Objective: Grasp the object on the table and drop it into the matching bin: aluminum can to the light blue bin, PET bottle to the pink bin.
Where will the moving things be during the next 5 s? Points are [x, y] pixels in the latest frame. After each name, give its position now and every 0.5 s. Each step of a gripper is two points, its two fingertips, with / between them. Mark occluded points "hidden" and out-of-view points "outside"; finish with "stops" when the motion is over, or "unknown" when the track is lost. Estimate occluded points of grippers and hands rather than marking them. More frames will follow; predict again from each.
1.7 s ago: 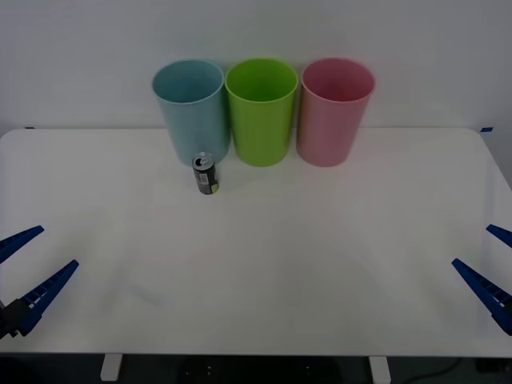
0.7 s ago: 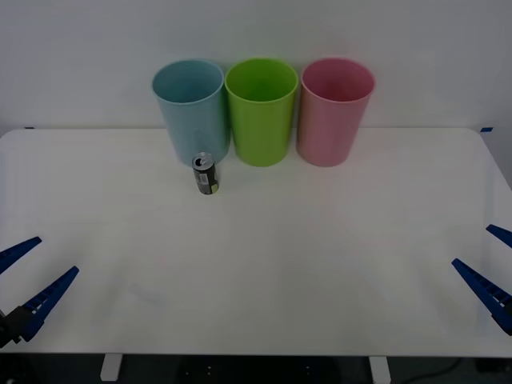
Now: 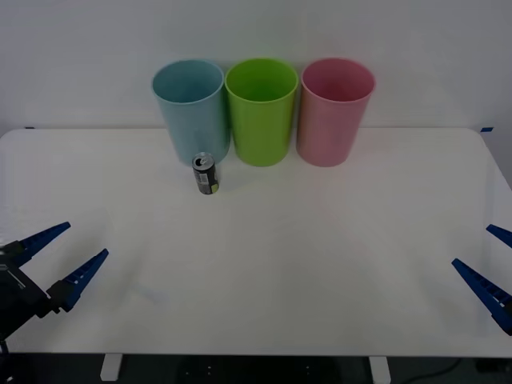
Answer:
robot's left gripper: [104, 249]/[68, 225] [132, 226]/[98, 208] [161, 204]/[127, 191] [185, 193]/[148, 184] [202, 188]/[164, 181] [212, 180]/[173, 175] [224, 178]/[186, 173] [224, 172]/[186, 167] [222, 172]/[192, 168] [211, 170]/[208, 170] [216, 170]/[213, 170]

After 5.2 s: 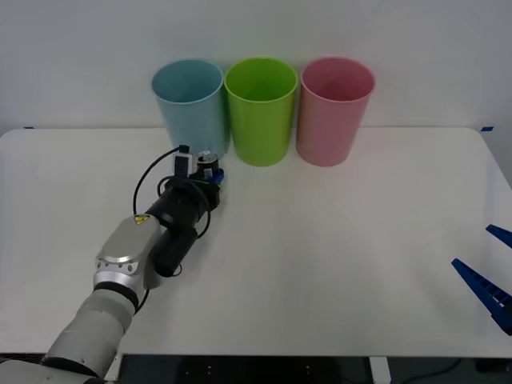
black aluminum can: [209, 172] [189, 161] [169, 149] [154, 120] [147, 82] [150, 58] [164, 48] [181, 44] [185, 43] hidden hidden
robot's left gripper: [214, 170]/[211, 169] [200, 164]/[198, 163] [176, 148]/[173, 147] [161, 112]/[159, 112] [152, 70]/[150, 70] [153, 50]/[150, 50] [169, 42]/[167, 42] [185, 38]/[182, 38] [189, 37]/[186, 37] [202, 36]/[170, 38] [203, 33]/[159, 36]

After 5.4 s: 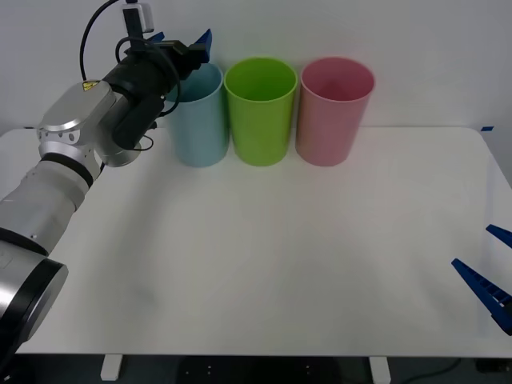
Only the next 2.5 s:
robot's left gripper: [206, 31]/[163, 34] [182, 40]/[140, 44] [147, 65]/[107, 66] [90, 116]/[54, 105] [40, 175]/[3, 151] [9, 224]/outside

